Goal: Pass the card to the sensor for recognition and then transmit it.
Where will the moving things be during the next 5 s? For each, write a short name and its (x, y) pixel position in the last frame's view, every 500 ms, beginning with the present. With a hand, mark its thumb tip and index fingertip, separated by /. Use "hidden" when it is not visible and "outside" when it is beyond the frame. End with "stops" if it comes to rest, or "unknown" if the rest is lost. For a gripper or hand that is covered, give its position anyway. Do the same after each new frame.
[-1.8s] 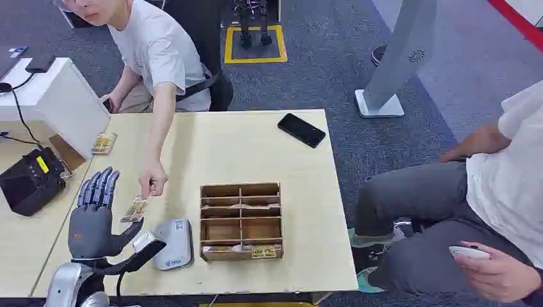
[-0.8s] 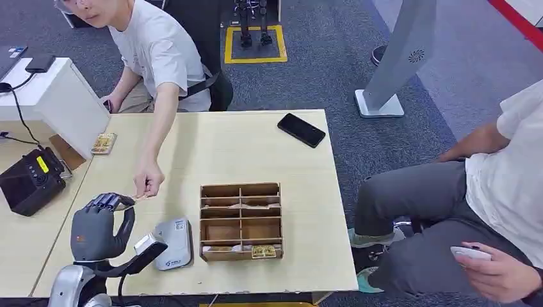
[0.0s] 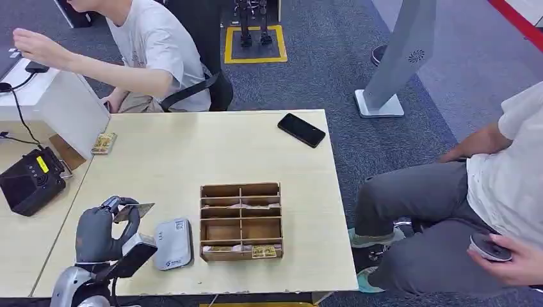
yellow patterned card: (135, 212) (145, 211) (149, 217) (154, 228) (158, 238) (158, 243) (156, 246) (155, 248) (135, 204) (106, 146) (99, 143)
white computer mouse: (490, 248) (462, 256) (459, 262) (455, 266) (449, 270) (451, 270) (457, 265) (473, 256) (482, 239) (460, 231) (434, 227)
robot hand: (136, 209)/(137, 203) (141, 209)/(139, 200) (144, 214)/(143, 206) (149, 224)/(148, 217) (153, 234)/(153, 227) (153, 239)/(152, 232) (152, 241)/(150, 234) (151, 242)/(148, 236) (128, 200)/(122, 193) (95, 143)/(88, 136) (94, 140)/(90, 131)
human hand on the right: (491, 236)/(468, 251) (461, 246)/(444, 262) (457, 253)/(441, 268) (453, 257)/(437, 271) (447, 261)/(434, 276) (449, 262)/(434, 274) (457, 259)/(437, 267) (477, 250)/(449, 254) (484, 229)/(457, 239) (452, 217)/(438, 235) (427, 215)/(415, 230)

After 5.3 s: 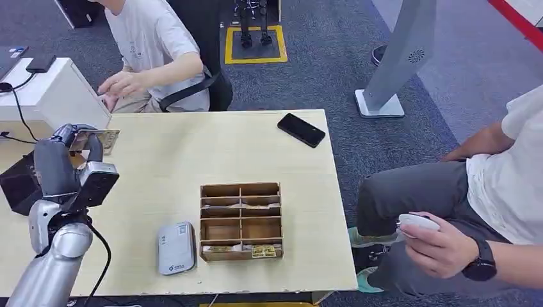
yellow patterned card: (95, 141) (95, 126) (96, 110) (65, 97) (33, 84) (15, 76) stops
white computer mouse: (419, 224) (435, 223) (451, 221) hidden hidden hidden hidden hidden (456, 169) stops
robot hand: (94, 137)/(91, 128) (106, 141)/(86, 115) (118, 145)/(81, 102) (149, 175)/(130, 129) (180, 205)/(179, 155) (199, 222)/(210, 171) (201, 222)/(214, 171) (207, 226)/(223, 176) (214, 231)/(233, 181) (217, 229)/(234, 178) (219, 226)/(233, 174)
middle human hand: (107, 93)/(98, 92) (106, 98)/(101, 101) (104, 103)/(104, 110) outside outside outside outside outside outside outside outside
human hand on the right: (412, 214)/(400, 226) (429, 211)/(415, 225) (446, 208)/(430, 223) (467, 197)/(453, 204) (488, 186)/(475, 185) (495, 178)/(483, 173) (486, 175)/(472, 170) (478, 171)/(463, 168) (461, 167)/(444, 168) (459, 166)/(438, 168) (459, 166)/(436, 168)

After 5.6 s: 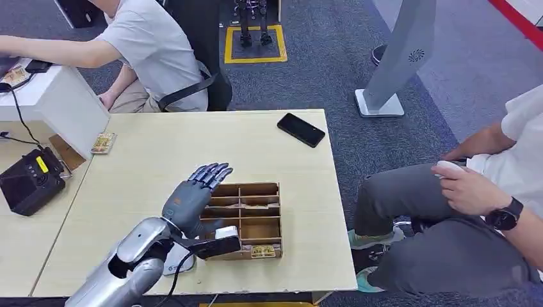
white computer mouse: (451, 170) (446, 172) (443, 176) (444, 177) (446, 178) (447, 178) (448, 179) (449, 180) hidden (480, 173) (465, 182)
thin smartphone: hidden hidden hidden hidden hidden hidden hidden (109, 94) (109, 70) (119, 72) (118, 69)
robot hand: (221, 222)/(232, 170) (224, 220)/(232, 167) (224, 220)/(232, 167) (223, 219)/(231, 167) (223, 217)/(231, 169) (223, 211)/(230, 175) (220, 204)/(225, 188) (223, 206)/(227, 186) (232, 220)/(239, 164) (227, 218)/(234, 154) (201, 200)/(213, 148)
middle human hand: outside outside outside outside outside outside outside (136, 100)/(136, 107) (178, 145)/(187, 153) stops
human hand on the left: (99, 98)/(105, 109) (99, 98)/(105, 109) (99, 98)/(105, 109) (99, 98)/(105, 109) (99, 98)/(105, 109) (99, 98)/(106, 109) (100, 98)/(107, 110) (104, 87)/(107, 99) (115, 60)/(106, 70) (121, 63)/(115, 72) (122, 57)/(114, 69)
human hand on the right: (460, 166)/(433, 169) (457, 170)/(428, 171) (455, 173)/(425, 176) (456, 175)/(428, 177) (458, 175)/(431, 179) (459, 175)/(433, 179) (460, 176)/(433, 180) (482, 166)/(460, 168) (536, 141)/(525, 136) (479, 173)/(466, 170) (470, 180)/(449, 181)

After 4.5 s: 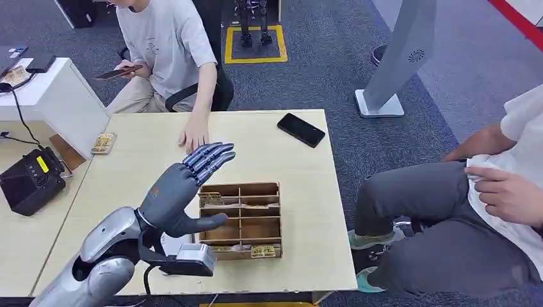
white computer mouse: (480, 173) (465, 182) (459, 183) (463, 176) (464, 174) (458, 178) (453, 179) (451, 178) (459, 173) (466, 167) (461, 170)
robot hand: (227, 218)/(234, 154) (201, 200)/(213, 148) (196, 203)/(210, 154) (203, 214)/(218, 164) (209, 220)/(225, 169) (211, 220)/(226, 169) (210, 221)/(226, 170) (209, 222)/(225, 171) (207, 222)/(223, 172) (206, 222)/(222, 172) (206, 221)/(227, 174)
human hand on the left: (121, 63)/(115, 72) (122, 57)/(114, 69) (113, 63)/(108, 73) (107, 68)/(104, 77) (106, 62)/(106, 75) (111, 63)/(108, 75) (110, 68)/(106, 78) (104, 70)/(102, 79) (104, 73)/(106, 82) (105, 75)/(111, 86) (111, 67)/(109, 80)
human hand on the right: (479, 173)/(466, 170) (470, 180)/(449, 181) (467, 179)/(443, 183) (471, 174)/(447, 175) (472, 172)/(447, 173) (468, 175)/(442, 177) (464, 176)/(437, 179) (463, 175)/(435, 178) (468, 169)/(442, 172) (474, 163)/(449, 167) (470, 166)/(445, 169)

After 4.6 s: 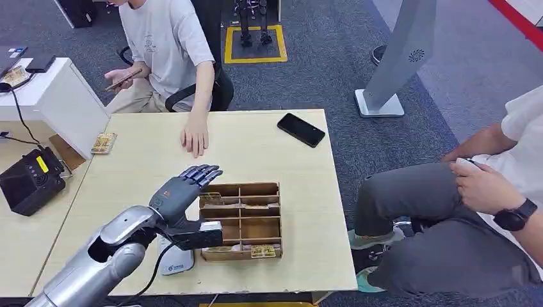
wooden compartment organizer: (241, 221) (241, 221) (241, 221) (241, 221) (241, 221) (241, 221) (237, 232) stops
yellow patterned card: (211, 200) (211, 200) (211, 200) (211, 200) (211, 200) (211, 200) (205, 209) (205, 210) (205, 214) (206, 219) (206, 220)
white computer mouse: (467, 166) (460, 170) (453, 174) (452, 176) (455, 176) (461, 177) (464, 181) (493, 173) hidden hidden hidden
thin smartphone: (124, 80) (115, 73) (114, 73) (112, 72) (110, 71) (110, 69) (111, 64) (112, 69) (113, 74) stops
robot hand: (206, 222)/(221, 172) (206, 220)/(228, 175) (206, 219)/(228, 175) (204, 219)/(224, 171) (204, 219)/(222, 170) (204, 216)/(221, 179) (204, 202)/(211, 198) (203, 200)/(209, 197) (194, 191)/(201, 190) (181, 178)/(189, 178) (166, 168)/(177, 152)
human hand on the left: (105, 75)/(112, 87) (112, 65)/(108, 78) (112, 62)/(108, 76) (115, 59)/(108, 74) (117, 56)/(108, 70) (118, 57)/(109, 67) (117, 51)/(111, 65) (113, 59)/(106, 73) (110, 65)/(106, 78) (109, 69)/(110, 81) (105, 69)/(104, 82)
human hand on the right: (475, 162)/(451, 165) (469, 167)/(443, 170) (464, 170)/(438, 174) (462, 171)/(437, 176) (466, 172)/(440, 176) (471, 174)/(447, 179) (472, 176)/(450, 181) (506, 170)/(475, 174) outside outside outside

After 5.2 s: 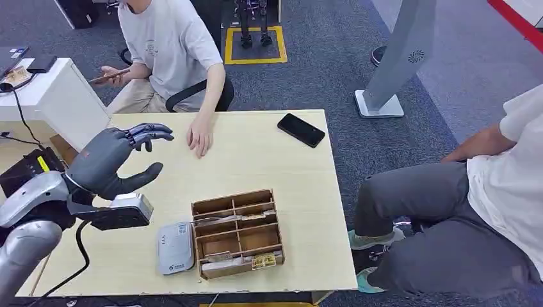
white computer mouse: hidden hidden (519, 176) (512, 178) (504, 181) (497, 181) (483, 186) (485, 186) (486, 186) (491, 185) (505, 179)
thin smartphone: (110, 76) (111, 73) (112, 70) (111, 67) (111, 63) (110, 67) (110, 70) (110, 75) (110, 81) (110, 89) (109, 104)
robot hand: (160, 165)/(172, 137) (159, 198)/(170, 135) (159, 217)/(176, 158) (159, 224)/(179, 168) (166, 232)/(192, 181) (195, 245)/(221, 197) (203, 249)/(227, 199) (203, 247)/(224, 196) (204, 244)/(220, 192) (204, 240)/(216, 188) (199, 234)/(209, 181)
middle human hand: (188, 143)/(191, 149) (187, 145)/(193, 153) (187, 145)/(193, 153) (187, 145)/(193, 153) (187, 145)/(193, 153) (187, 145)/(193, 153) (187, 145)/(193, 153) (187, 145)/(193, 152) (187, 145)/(193, 152) (188, 147)/(193, 154) (191, 159)/(196, 165)
human hand on the left: (103, 68)/(98, 82) (109, 60)/(107, 73) (116, 58)/(107, 71) (117, 54)/(109, 67) (114, 52)/(110, 65) (111, 59)/(102, 72) (112, 61)/(106, 74) (108, 67)/(105, 79) (104, 72)/(104, 83) (100, 79)/(103, 90) (99, 94)/(107, 104)
human hand on the right: outside (537, 182)/(524, 177) (523, 180)/(508, 175) (510, 180)/(494, 176) (501, 182)/(486, 178) (495, 183)/(480, 179) (495, 182)/(463, 187) (494, 181)/(465, 188) (493, 181)/(467, 189) (496, 178)/(471, 189) (512, 172)/(486, 181)

